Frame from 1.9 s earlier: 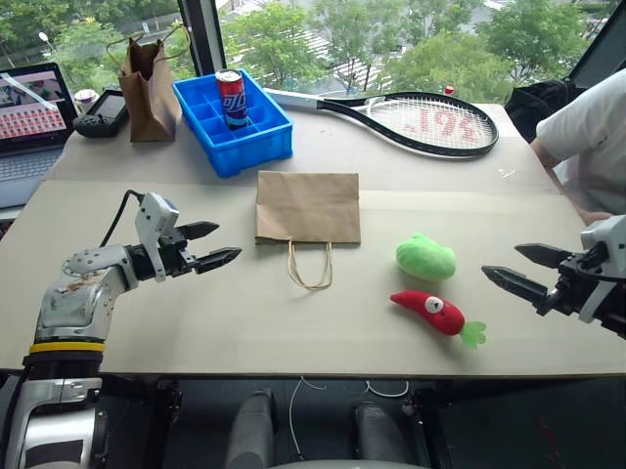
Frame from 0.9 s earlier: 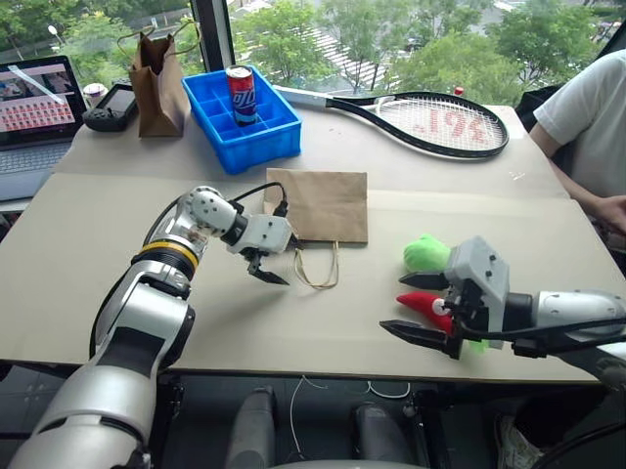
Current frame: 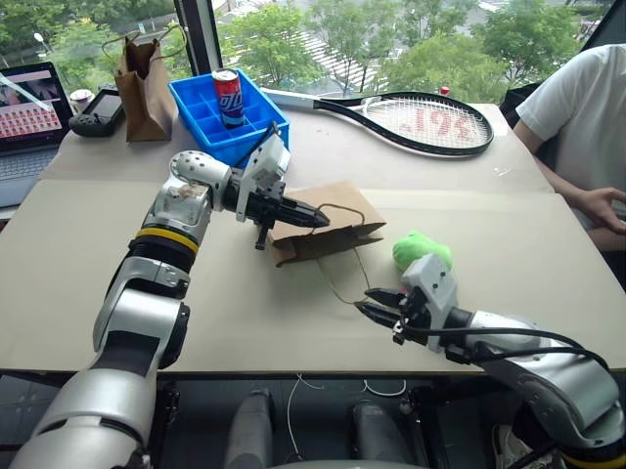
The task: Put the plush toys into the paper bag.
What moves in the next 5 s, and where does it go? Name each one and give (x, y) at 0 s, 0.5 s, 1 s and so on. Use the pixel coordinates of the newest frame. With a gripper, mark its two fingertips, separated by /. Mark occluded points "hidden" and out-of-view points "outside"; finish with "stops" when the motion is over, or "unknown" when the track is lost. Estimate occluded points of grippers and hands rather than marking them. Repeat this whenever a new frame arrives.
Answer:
brown paper bag: (325, 224) (331, 234) (325, 234) (321, 220) (318, 206) (319, 208) (322, 210) (316, 208) (314, 217) (313, 227) (314, 231)
green plush vegetable: (423, 255) (424, 256) (418, 255) hidden hidden (416, 258) (445, 217) (374, 237) (340, 246) (322, 249) hidden
left gripper: (329, 220)/(329, 224) (350, 221)/(350, 225) (344, 158)/(344, 162) (341, 164)/(341, 168) (338, 170)/(338, 174) (336, 178)/(336, 182) (350, 174)/(350, 177) (373, 183)/(373, 186) (370, 192)/(370, 194) (360, 199)/(360, 202) (361, 207)/(361, 210)
right gripper: (364, 292)/(354, 304) (335, 258)/(331, 262) (339, 258)/(332, 264) (353, 238)/(338, 247) (366, 218)/(345, 231) (415, 241)/(398, 251) (456, 205)/(444, 212) (379, 226)/(369, 232) (360, 234)/(342, 243) (363, 234)/(335, 247) (422, 277)/(393, 296)

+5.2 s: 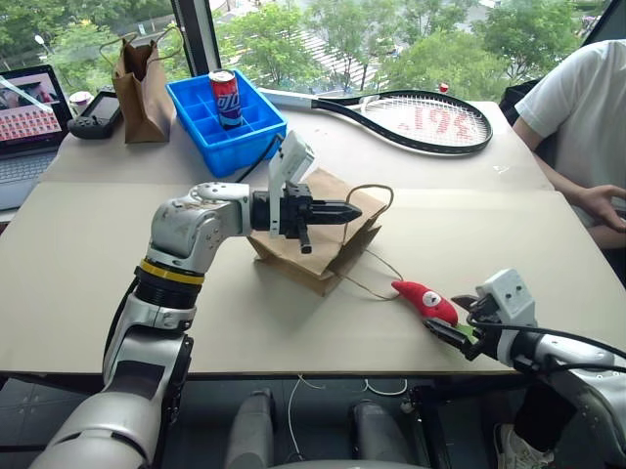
brown paper bag: (315, 232) (313, 231) (306, 230) (287, 231) (291, 231) (291, 231) (290, 232) (287, 233) (281, 238) stops
red plush carrot: (435, 307) (431, 244) (366, 239) hidden (338, 252) (342, 256) (341, 256) (331, 255) hidden (300, 269) (300, 268)
left gripper: (362, 211)/(362, 214) (368, 201)/(368, 204) (374, 189)/(374, 191) (364, 190)/(364, 193) (359, 196)/(359, 199) (357, 193)/(357, 196) (359, 190)/(359, 193) (359, 190)/(359, 194) (363, 200)/(363, 203) (355, 218)/(355, 221) (343, 230)/(343, 233)
right gripper: (451, 298)/(423, 320) (438, 250)/(427, 258) (352, 237)/(345, 245) (318, 237)/(308, 249) (356, 250)/(331, 272) (376, 291)/(352, 298) (377, 244)/(355, 246) (341, 245)/(336, 248) (312, 253)/(308, 257) (302, 260)/(298, 264) (315, 265)/(307, 276)

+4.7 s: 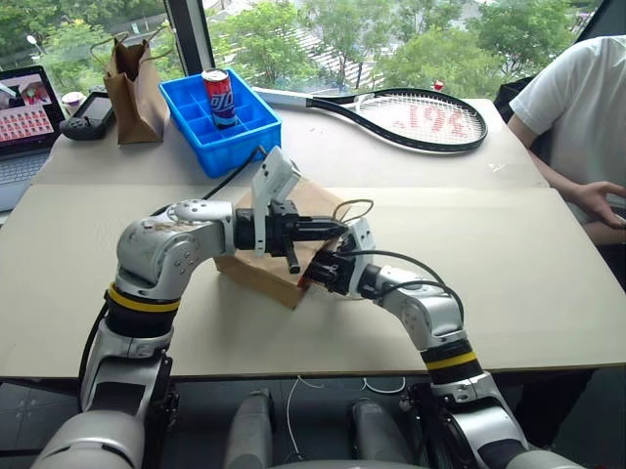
brown paper bag: (284, 241) (284, 238) (284, 235) (281, 226) (313, 232) (336, 244) (339, 249) stops
red plush carrot: (300, 269) (299, 267) (298, 266) (306, 250) (313, 222) (333, 219) (345, 224) (345, 224) (345, 224) hidden hidden
left gripper: (348, 227)/(348, 230) (340, 232)/(340, 234) (332, 236)/(332, 239) (327, 196)/(327, 199) (313, 160)/(313, 163) (314, 159)/(314, 164) (285, 167)/(292, 191) (269, 187)/(280, 224) (280, 220)/(291, 259) (292, 234)/(299, 255) (304, 241)/(306, 244)
right gripper: (303, 261)/(299, 266) (323, 268)/(312, 283) (343, 276)/(326, 300) (343, 259)/(340, 265) (349, 215)/(347, 218) (355, 213)/(353, 217) (388, 183)/(376, 215) (392, 199)/(380, 232) (366, 272)/(365, 275) (346, 259)/(344, 262) (344, 259)/(342, 262)

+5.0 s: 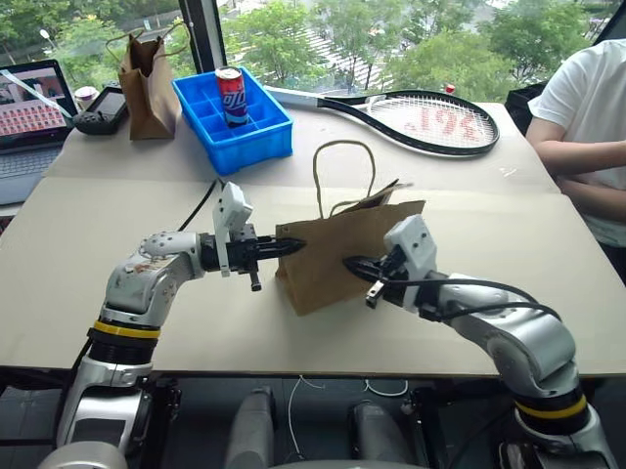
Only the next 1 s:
brown paper bag: (342, 248) (342, 265) (342, 282)
left gripper: (304, 241)/(306, 244) (291, 241)/(293, 257) (278, 241)/(279, 269)
right gripper: (344, 259)/(342, 262) (398, 275)/(396, 278) (452, 292)/(450, 295)

